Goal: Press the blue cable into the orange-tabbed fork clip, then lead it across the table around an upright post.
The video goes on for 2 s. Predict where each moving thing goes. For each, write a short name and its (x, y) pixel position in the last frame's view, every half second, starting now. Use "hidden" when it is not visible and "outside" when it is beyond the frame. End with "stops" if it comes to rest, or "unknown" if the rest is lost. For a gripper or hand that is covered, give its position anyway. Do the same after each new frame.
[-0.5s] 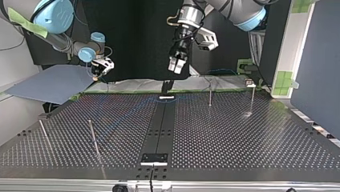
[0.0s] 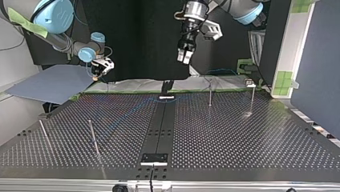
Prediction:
robot's left gripper: (184, 61) (192, 46) (191, 48) stops

